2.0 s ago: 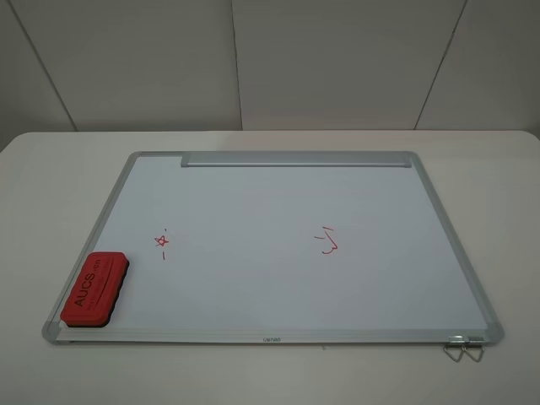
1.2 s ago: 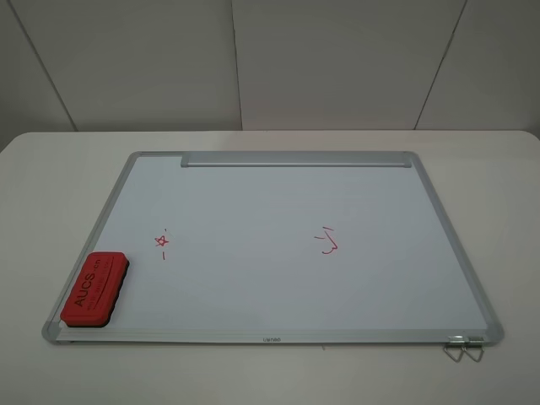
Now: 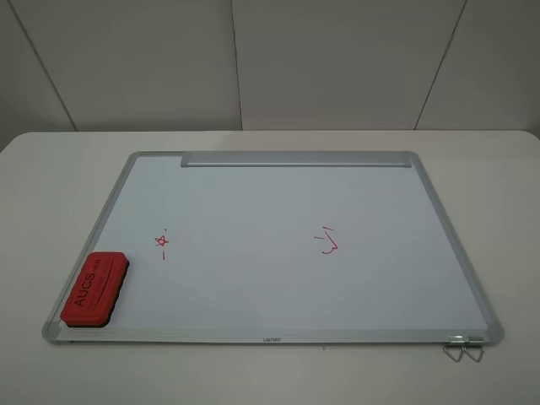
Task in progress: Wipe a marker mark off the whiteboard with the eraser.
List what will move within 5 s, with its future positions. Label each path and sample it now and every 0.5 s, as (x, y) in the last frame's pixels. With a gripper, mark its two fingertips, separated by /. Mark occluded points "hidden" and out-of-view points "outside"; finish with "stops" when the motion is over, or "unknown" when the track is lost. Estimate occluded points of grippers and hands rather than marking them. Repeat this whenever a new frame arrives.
black robot gripper: outside outside (7, 253)/(80, 247) (44, 262)/(111, 261) (50, 260)/(115, 261) (53, 260)/(117, 261) (59, 265)/(122, 267) (66, 274)/(127, 275) (72, 282)/(132, 283) (75, 283)/(132, 284) (80, 281)/(129, 283)

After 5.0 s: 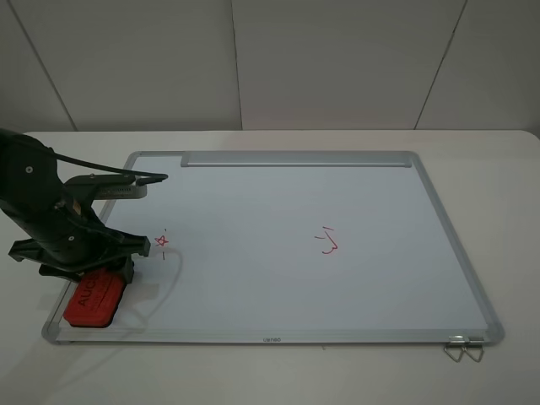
red whiteboard eraser: (99, 290) (101, 275) (106, 245) (109, 214) (126, 205) (144, 219) (151, 220) (153, 221) (169, 228) (186, 236) (184, 240)
black robot gripper: (80, 281)/(128, 283) (83, 267)/(131, 268) (87, 239)/(135, 239) (90, 210)/(137, 211) (109, 201)/(152, 205) (128, 214)/(169, 219) (135, 215)/(175, 219) (137, 216)/(178, 220) (155, 222)/(195, 228) (172, 228)/(212, 235) (169, 232)/(209, 239)

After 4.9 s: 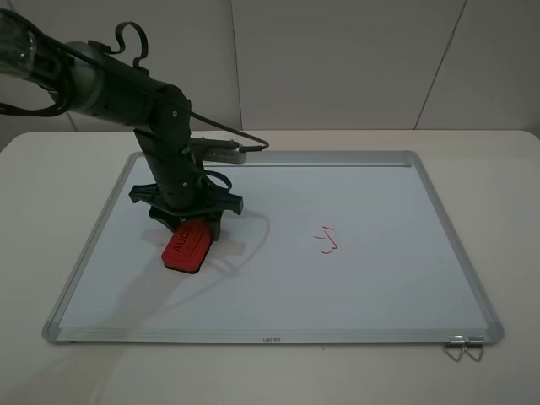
red whiteboard eraser: (190, 240) (150, 236) (130, 230) (170, 236) (199, 244) (173, 237) (143, 219) (156, 210) (175, 214) (180, 235) (157, 262)
black robot gripper: (175, 232)/(215, 240) (135, 229)/(176, 235) (114, 224)/(156, 231) (157, 227)/(197, 236) (186, 234)/(225, 244) (160, 228)/(199, 238) (129, 213)/(169, 220) (142, 204)/(181, 211) (161, 208)/(199, 216) (167, 226)/(206, 236) (143, 251)/(185, 261)

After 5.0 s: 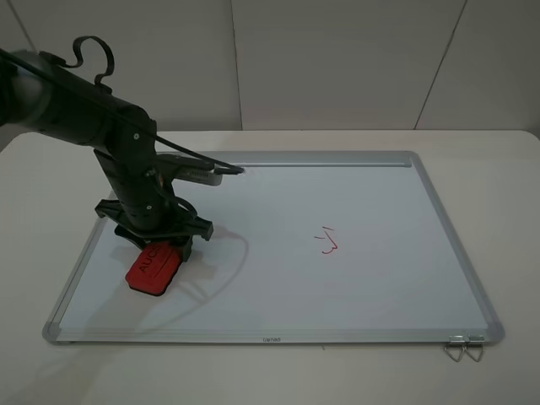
red whiteboard eraser: (157, 262) (155, 249) (163, 200) (146, 208) (108, 245) (79, 277) (74, 278) (83, 285) (85, 285) stops
black robot gripper: (143, 251)/(185, 261) (141, 237)/(183, 248) (149, 192)/(189, 201) (130, 200)/(173, 209) (90, 237)/(138, 242) (60, 268)/(112, 270) (56, 268)/(107, 270) (65, 276)/(115, 279) stops

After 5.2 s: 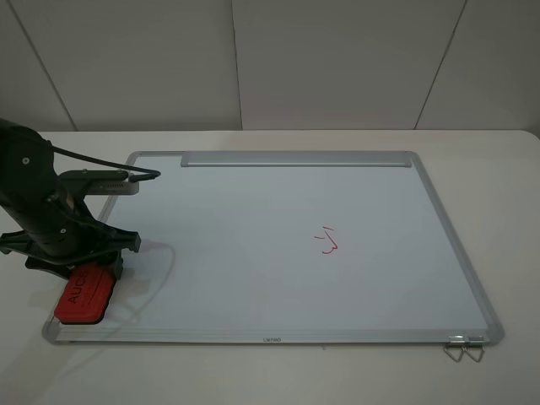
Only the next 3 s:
black robot gripper: (66, 278)/(119, 279) (68, 266)/(118, 264) outside outside outside outside outside

